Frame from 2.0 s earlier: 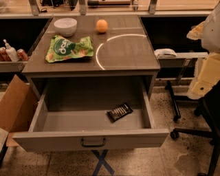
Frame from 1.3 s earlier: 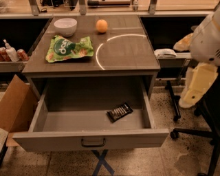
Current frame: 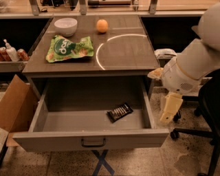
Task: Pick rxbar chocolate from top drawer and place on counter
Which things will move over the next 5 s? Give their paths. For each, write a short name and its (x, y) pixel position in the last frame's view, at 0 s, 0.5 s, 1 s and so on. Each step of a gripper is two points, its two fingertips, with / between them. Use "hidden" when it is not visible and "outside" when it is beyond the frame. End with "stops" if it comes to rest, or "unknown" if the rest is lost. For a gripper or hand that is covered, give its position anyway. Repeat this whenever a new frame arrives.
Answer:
robot gripper with yellow fingers: (148, 76)/(161, 124) (144, 78)/(156, 125) (140, 81)/(151, 126) (135, 83)/(146, 126) (130, 85)/(141, 124) (128, 84)/(138, 122) (125, 86)/(134, 122) (120, 88)/(130, 125) (117, 90)/(128, 125) (114, 92)/(126, 126) (114, 94)/(125, 126)

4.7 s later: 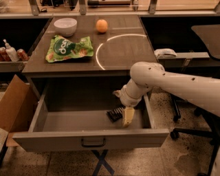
black RXBAR chocolate bar: (120, 112) (120, 112) (119, 113) (120, 113) (121, 112) (128, 107) (135, 101) (141, 89) (145, 70) (143, 56) (134, 49)
robot gripper with yellow fingers: (113, 93)/(125, 126) (114, 94)/(125, 126) (115, 99)/(124, 125) (116, 104)/(122, 122) (118, 107)/(122, 117) (126, 100)/(129, 112) (133, 93)/(136, 108) (138, 81)/(140, 95) (144, 63)/(144, 77) (142, 47)/(142, 63) (134, 40)/(135, 56)

